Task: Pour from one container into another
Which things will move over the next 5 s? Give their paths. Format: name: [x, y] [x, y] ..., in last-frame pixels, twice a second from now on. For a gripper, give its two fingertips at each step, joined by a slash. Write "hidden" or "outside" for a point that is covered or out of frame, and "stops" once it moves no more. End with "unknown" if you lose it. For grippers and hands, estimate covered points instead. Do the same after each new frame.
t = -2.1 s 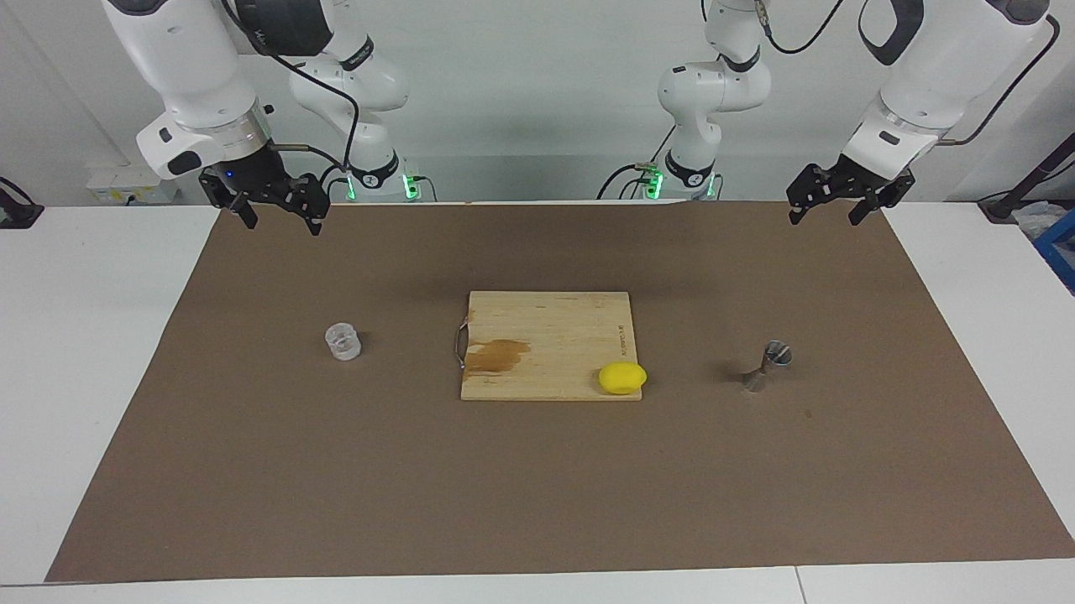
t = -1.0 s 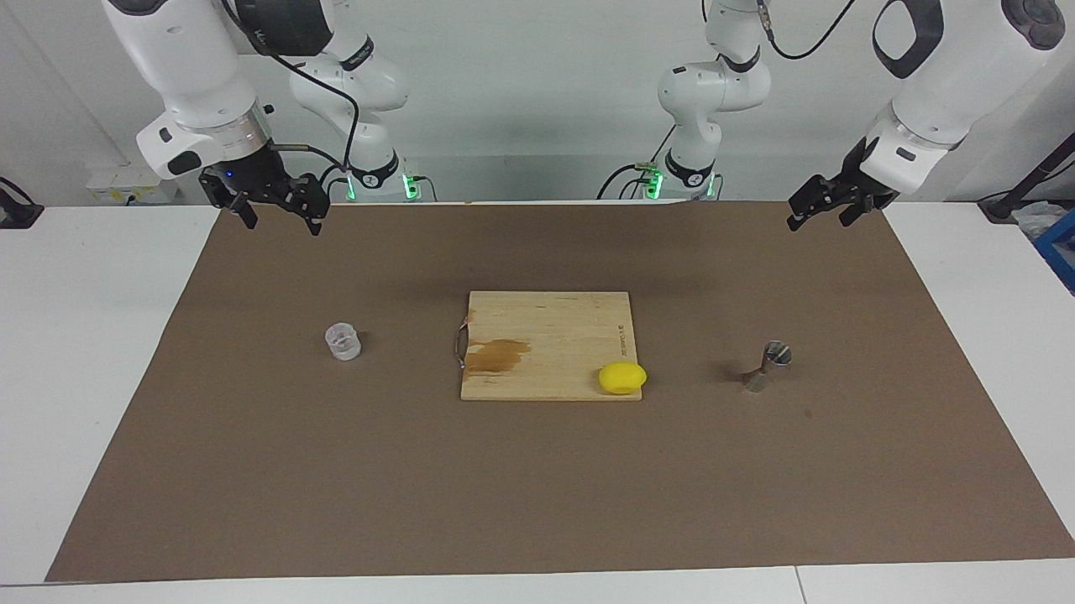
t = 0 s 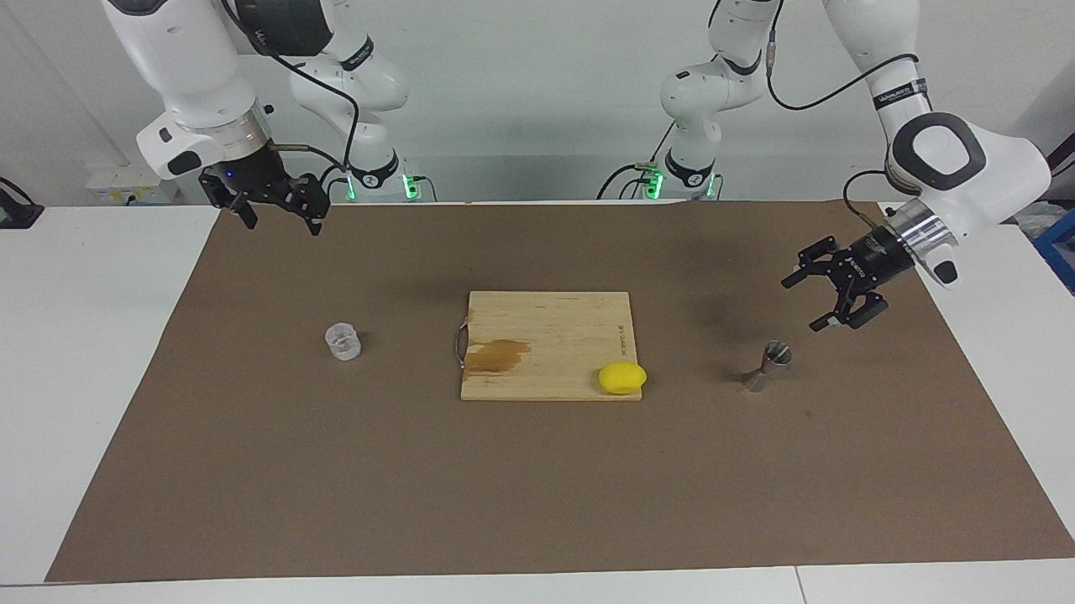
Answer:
metal jigger: [768, 366] [768, 366] [768, 366] [768, 366] [768, 366] [768, 366] [768, 366] [762, 366] [757, 366] [717, 363] [627, 355]
robot's left gripper: [814, 327]/[788, 288] [820, 358]/[785, 317] [808, 372]/[774, 331] [798, 370]/[766, 331] [789, 371]/[760, 336] [789, 372]/[761, 339] [787, 374]/[758, 342] [786, 374]/[759, 343] [780, 370]/[762, 349] [742, 369]/[725, 345] [631, 360]/[616, 336]

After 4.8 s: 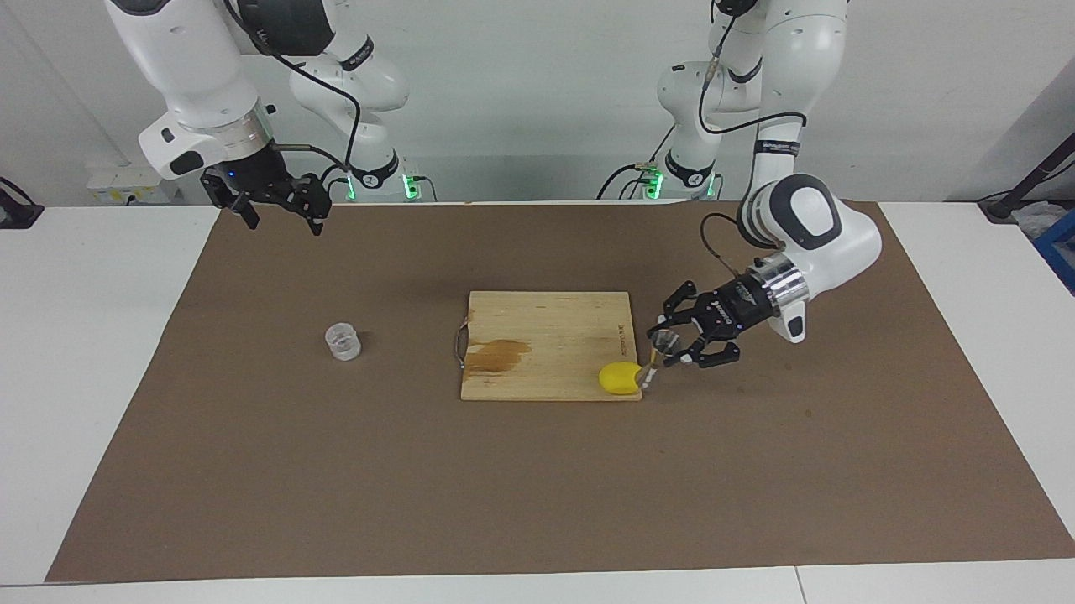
metal jigger: [655, 359] [568, 347] [536, 342] [505, 338] [494, 343] stops
robot's left gripper: [671, 364]/[655, 339] [571, 351]/[556, 327] [515, 333]/[503, 310] [499, 340]/[488, 317] [487, 347]/[476, 325] [489, 351]/[478, 328] [491, 353]/[480, 330] [498, 357]/[477, 317] [490, 348]/[470, 307] [539, 357]/[517, 320] [634, 373]/[611, 340]
robot's right gripper: [257, 224]/[316, 230] [256, 224]/[313, 236] [246, 232]/[290, 255] [247, 255]/[269, 288] [263, 286]/[268, 324] [292, 315]/[290, 353] [313, 327]/[309, 364] [324, 331]/[321, 368] [339, 329]/[339, 365] stops

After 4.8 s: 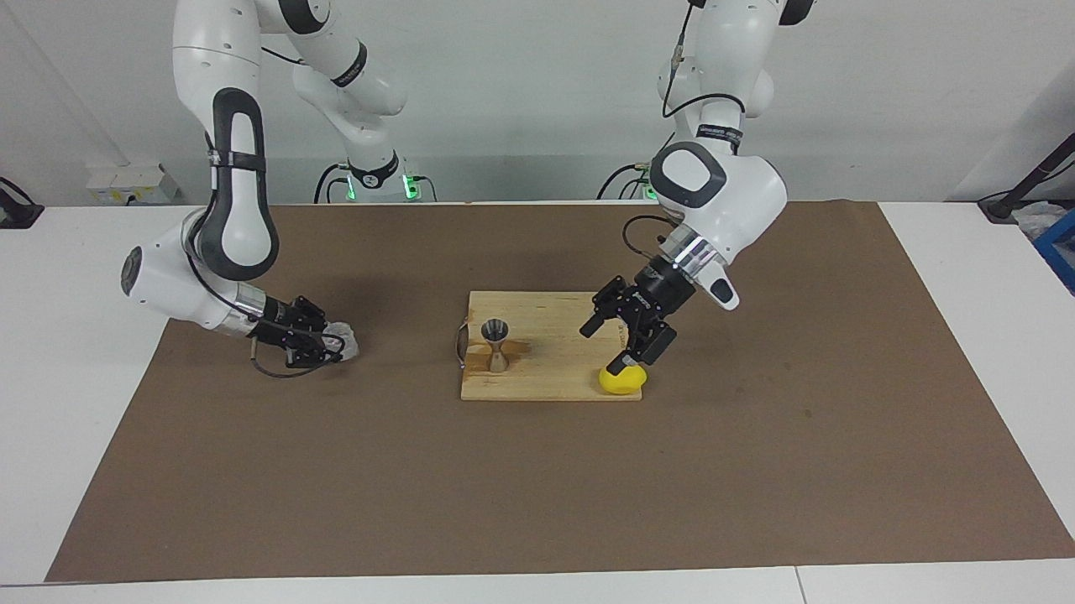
small clear cup: [339, 341] [373, 336] [413, 334] [438, 331] [463, 328] stops
robot's left gripper: [613, 371]/[587, 337] [696, 375]/[679, 343] [764, 362]/[773, 331] [767, 317]/[812, 308] [790, 243]/[841, 242] [799, 213]/[854, 215] [793, 212]/[847, 213] stops
robot's right gripper: [340, 337]/[340, 358] [373, 332]/[371, 354] [412, 328]/[410, 352] [442, 329]/[440, 352] [453, 328]/[454, 349] [456, 328]/[460, 348] stops

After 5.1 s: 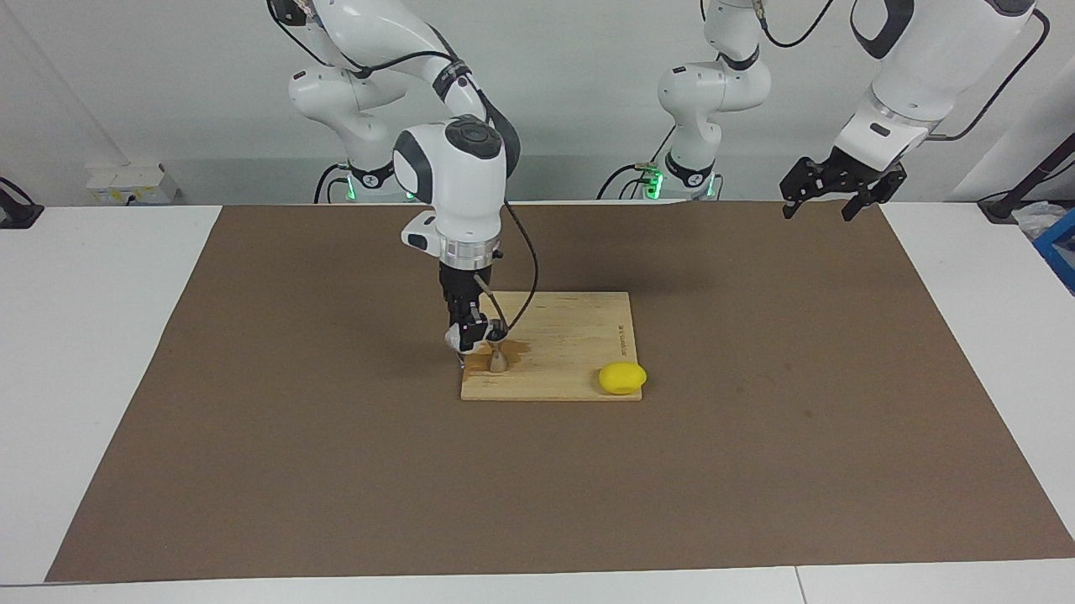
small clear cup: [465, 334] [464, 331] [417, 342] [367, 343] [351, 339] stops
robot's right gripper: [456, 329]/[465, 348] [450, 330]/[453, 352] [414, 337]/[410, 360] [364, 338]/[361, 360] [350, 335]/[348, 356] [349, 335]/[346, 356] [334, 324]/[327, 364] [304, 319]/[293, 359] [293, 296]/[295, 331] [334, 286]/[368, 308] [306, 273]/[355, 285]

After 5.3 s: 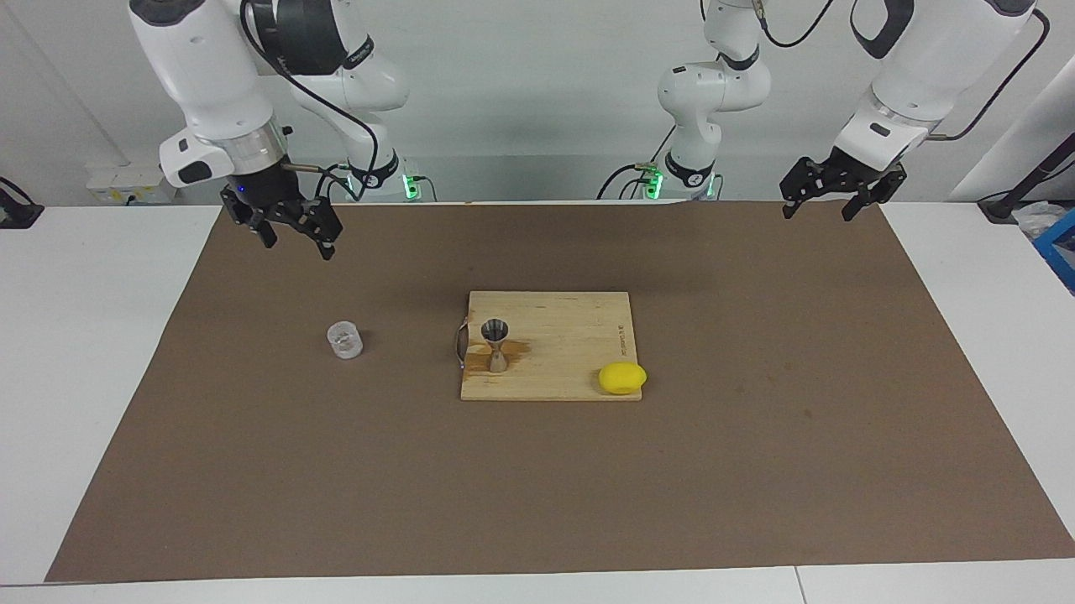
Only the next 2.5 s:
robot's right gripper: [274, 244]/[327, 255] [230, 217]/[287, 227] [236, 218]/[295, 226] [240, 219]/[300, 225] [243, 219]/[302, 224] [249, 221]/[308, 226]

